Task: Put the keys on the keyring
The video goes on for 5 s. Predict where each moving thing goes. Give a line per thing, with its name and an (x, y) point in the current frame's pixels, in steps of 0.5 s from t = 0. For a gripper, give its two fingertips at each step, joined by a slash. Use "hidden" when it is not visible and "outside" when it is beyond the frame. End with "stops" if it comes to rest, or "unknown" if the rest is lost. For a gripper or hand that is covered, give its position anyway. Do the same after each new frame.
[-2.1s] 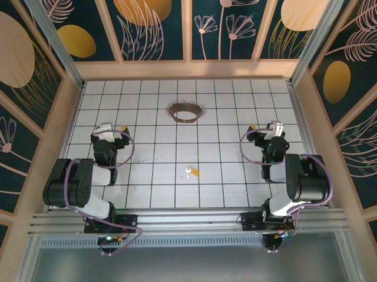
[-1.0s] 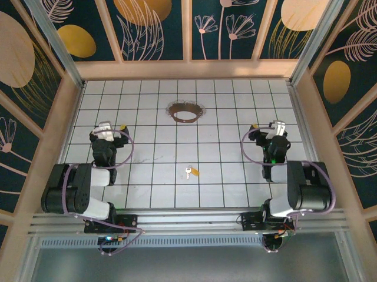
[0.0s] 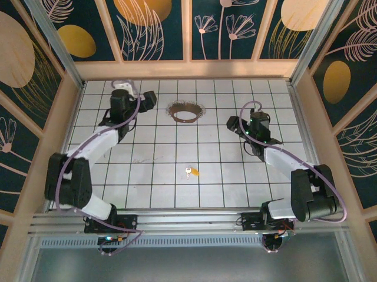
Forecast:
metal plate with keyrings: (186, 112) (186, 112) (186, 112) (186, 112) (186, 112) (186, 112) (181, 119) (177, 126) (177, 134) (177, 142) (177, 142)
robot's left gripper: (133, 98)/(151, 94) (154, 97)/(171, 95) (156, 104)/(169, 103) (158, 107)/(170, 107) (161, 109)/(170, 109) (165, 110)/(170, 110) (166, 112)/(168, 112) (160, 122)/(161, 122) (155, 137)/(157, 137) (153, 139)/(165, 136) (163, 130)/(175, 130)
robot's right gripper: (231, 120)/(244, 127) (227, 121)/(240, 127) (224, 122)/(237, 129) (224, 122)/(236, 129) (223, 121)/(235, 128) (222, 120)/(235, 126) (220, 121)/(232, 127) (215, 125)/(227, 131) (209, 130)/(222, 135) (206, 138)/(215, 141) (201, 147)/(202, 147)

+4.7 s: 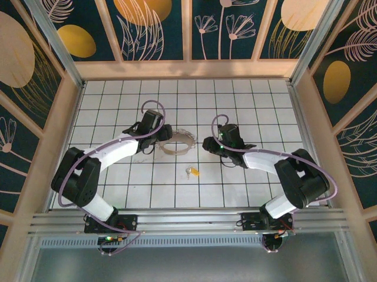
robot's left gripper: (155, 133)/(168, 131) (165, 130)/(177, 129) (173, 136)/(183, 138) (187, 142)/(193, 145) (188, 142)/(193, 146) (188, 143)/(193, 147) (189, 144)/(193, 147) (188, 141)/(195, 146) (189, 138)/(196, 144) (186, 147)/(192, 152) (185, 145)/(192, 150)
robot's right gripper: (205, 143)/(210, 145) (198, 144)/(198, 144) (201, 142)/(208, 144) (215, 141)/(227, 147) stops

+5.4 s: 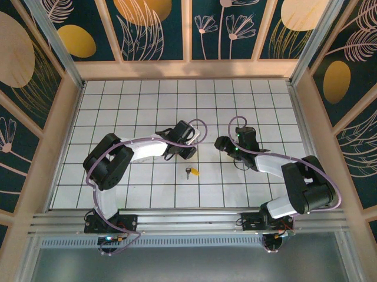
metal plate with keyrings: (177, 142) (177, 142) (177, 142) (177, 142) (178, 140) (195, 130) (210, 121) (210, 118) (208, 118) (208, 121) (210, 121)
robot's left gripper: (185, 146)/(192, 151) (187, 146)/(193, 151) (189, 146)/(192, 148) (190, 146)/(191, 146) (194, 136)/(194, 136) (197, 120)/(198, 121) (202, 107)/(202, 107) (207, 103)/(207, 103) (208, 100)/(208, 101) (208, 105)/(208, 105) (209, 105)/(209, 105)
robot's right gripper: (217, 142)/(228, 148) (217, 143)/(228, 149) (218, 143)/(228, 149) (217, 143)/(227, 148) (214, 135)/(223, 139) (216, 116)/(223, 119) (215, 101)/(218, 102) (213, 99)/(215, 98) stops

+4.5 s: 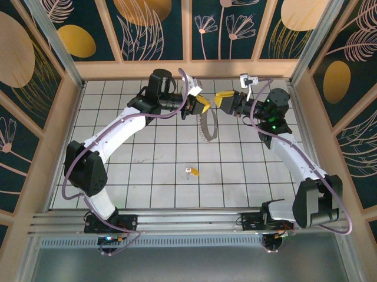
metal plate with keyrings: (208, 122) (211, 120) (213, 119) (207, 120) (213, 117) (216, 110) (212, 105) (210, 103) (210, 104) (208, 106) (203, 105)
robot's left gripper: (208, 105)/(208, 105) (209, 105)/(209, 105) (209, 104)/(209, 104) (210, 104)/(210, 105) (207, 99)/(209, 104) (194, 82)/(202, 90) (200, 81)/(206, 88) (205, 84)/(207, 90) (199, 80)/(200, 85) (200, 82)/(201, 86) (201, 83)/(202, 87)
robot's right gripper: (215, 98)/(216, 95) (214, 100)/(215, 98) (213, 103)/(214, 100) (213, 103)/(213, 102) (215, 101)/(215, 101) (221, 91)/(221, 91) (222, 83)/(222, 83) (218, 82)/(218, 82) (215, 83)/(215, 83) (212, 83)/(212, 83) (210, 83)/(210, 83)

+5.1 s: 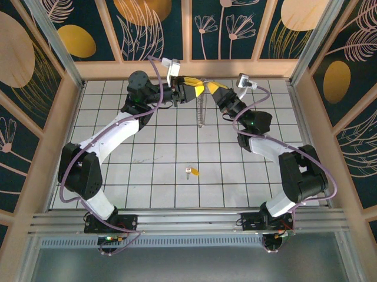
metal plate with keyrings: (202, 104) (204, 105) (204, 107) (204, 108) (203, 105) (203, 111) (206, 119) (202, 116) (204, 117) stops
robot's left gripper: (202, 84)/(202, 87) (202, 85)/(203, 87) (203, 85)/(203, 86) (203, 87)/(203, 87) (204, 87)/(204, 87) (205, 96)/(205, 97) stops
robot's right gripper: (210, 83)/(210, 83) (209, 83)/(209, 83) (208, 84)/(208, 84) (211, 83)/(211, 81) (226, 83)/(227, 82) (219, 97)/(221, 94) (214, 98)/(215, 95) (211, 98)/(211, 95) (208, 99)/(208, 97) stops

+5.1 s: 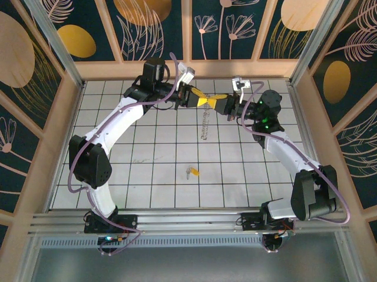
metal plate with keyrings: (206, 117) (210, 110) (211, 106) (210, 101) (205, 98) (204, 98) (205, 99) (202, 99) (202, 100) (205, 103) (207, 104)
robot's left gripper: (205, 99)/(205, 99) (201, 86)/(204, 91) (198, 80)/(201, 85) (199, 76)/(200, 81) (200, 77)/(200, 80) (201, 78)/(202, 81) (201, 78)/(201, 79) (202, 78)/(202, 79) (202, 78)/(202, 78) (203, 83)/(203, 83) (206, 86)/(206, 86)
robot's right gripper: (209, 100)/(209, 100) (215, 94)/(215, 94) (219, 85)/(219, 85) (213, 77)/(213, 77) (210, 77)/(210, 77) (209, 78)/(209, 78) (207, 78)/(207, 78) (207, 79)/(207, 79) (207, 79)/(207, 79) (219, 77)/(219, 75) (219, 86)/(221, 84)

